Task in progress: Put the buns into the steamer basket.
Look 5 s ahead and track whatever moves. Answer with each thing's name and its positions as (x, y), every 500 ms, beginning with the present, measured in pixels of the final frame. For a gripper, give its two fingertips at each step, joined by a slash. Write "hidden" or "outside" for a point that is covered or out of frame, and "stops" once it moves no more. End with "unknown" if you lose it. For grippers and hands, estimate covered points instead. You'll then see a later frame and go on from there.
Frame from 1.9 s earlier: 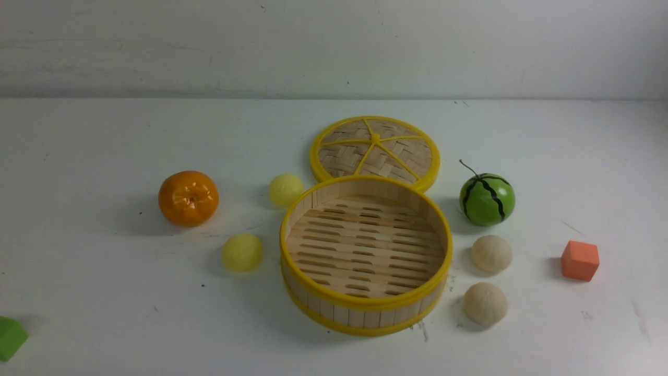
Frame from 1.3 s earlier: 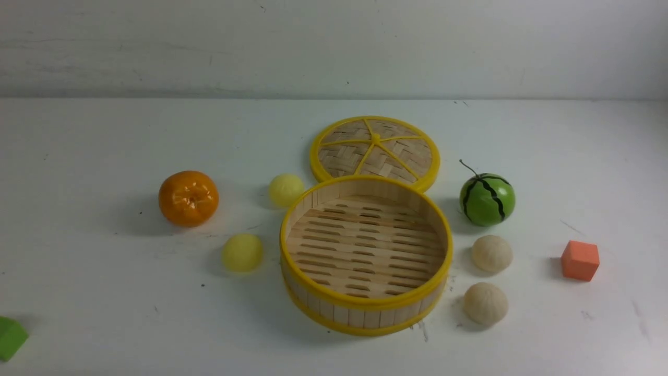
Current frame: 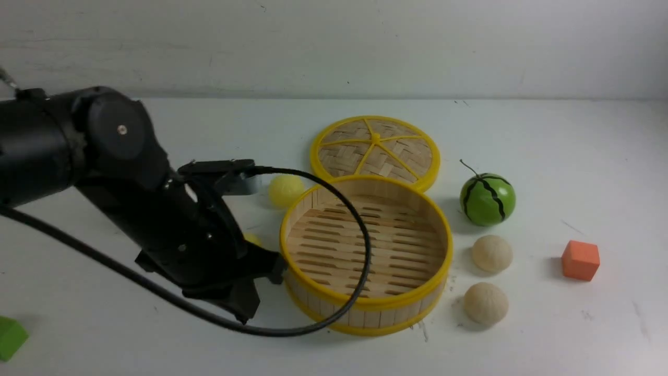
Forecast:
yellow bun: (242, 253) (242, 253) (242, 253) (242, 251) (263, 229) (310, 195) (330, 231) stops
robot's left gripper: (256, 307)/(256, 307) (246, 239)/(250, 240) (237, 236)/(260, 238) (244, 240)/(263, 242) (248, 233)/(248, 233) (330, 183)/(330, 183) (345, 212)/(347, 213) (310, 165)/(329, 172) (297, 164)/(312, 167) (288, 168)/(304, 172) (283, 161)/(300, 164)

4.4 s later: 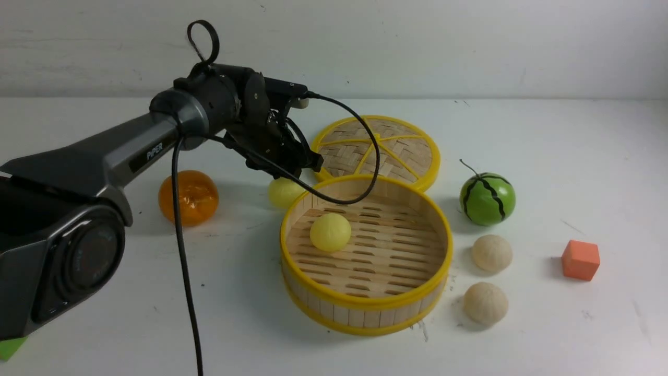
yellow bun: (286, 192) (283, 190) (285, 191) (285, 188) (281, 178) (277, 168) (322, 223) (356, 266) (349, 264) stops
robot's left gripper: (291, 168)/(308, 171) (284, 165)/(300, 168) (283, 167)/(301, 170) (287, 174)/(304, 177) (294, 177)/(301, 178) (286, 153)/(286, 153) (320, 198)/(320, 198) (374, 251)/(374, 251) (368, 250)/(369, 250) (349, 237)/(379, 252) (288, 218)/(288, 218)

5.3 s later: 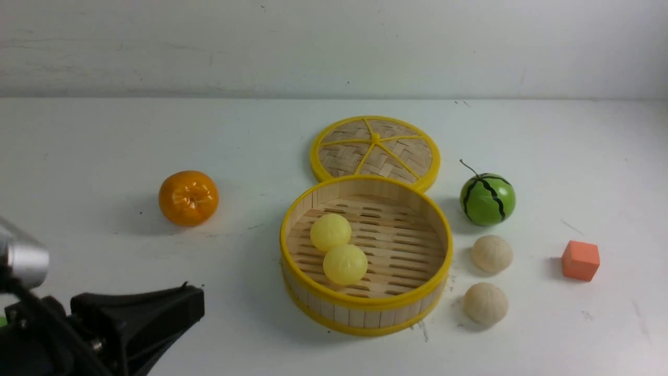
white bun: (485, 304) (485, 304) (485, 304) (485, 304) (485, 304) (485, 303) (485, 303) (436, 249) (398, 218) (376, 220) (376, 220)
robot's left gripper: (200, 292)/(200, 293) (182, 357)/(183, 357) (184, 366)/(184, 366) stops
robot's right gripper: outside outside outside (543, 330)/(567, 331) (486, 287)/(507, 286) (476, 298)/(495, 296) (473, 298)/(491, 296) (490, 285)/(492, 285) (383, 201)/(385, 200) (367, 214)/(400, 206) (524, 232)/(535, 231)

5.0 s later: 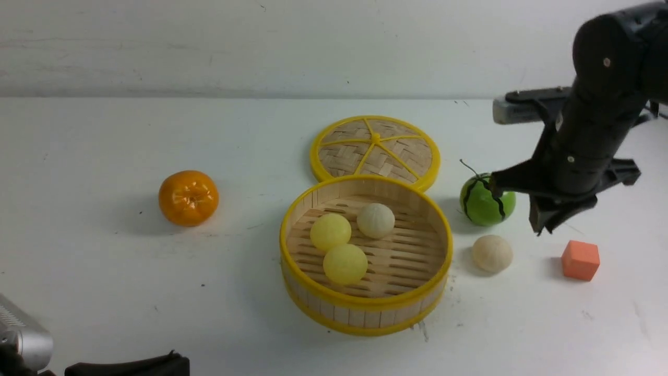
white bun: (492, 254) (492, 254) (491, 254) (489, 253) (491, 253) (484, 242) (435, 237) (401, 247) stops
robot's right gripper: (527, 228)/(538, 226) (481, 236)/(504, 236) (480, 250)/(500, 250) (478, 241)/(501, 241) (479, 249)/(501, 249) (491, 242)/(494, 242) (413, 222)/(416, 222) (389, 242)/(414, 241) (470, 224)/(489, 221) (628, 292)/(628, 292) outside

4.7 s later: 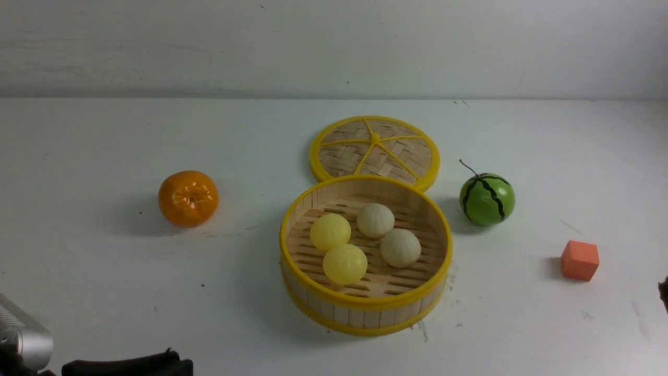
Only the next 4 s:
robot's left gripper: (179, 363)/(189, 370) (178, 363)/(190, 370) (177, 363)/(191, 370) (177, 362)/(191, 371) (35, 342)/(35, 342) outside stops
robot's right gripper: (661, 288)/(661, 288) outside outside stops

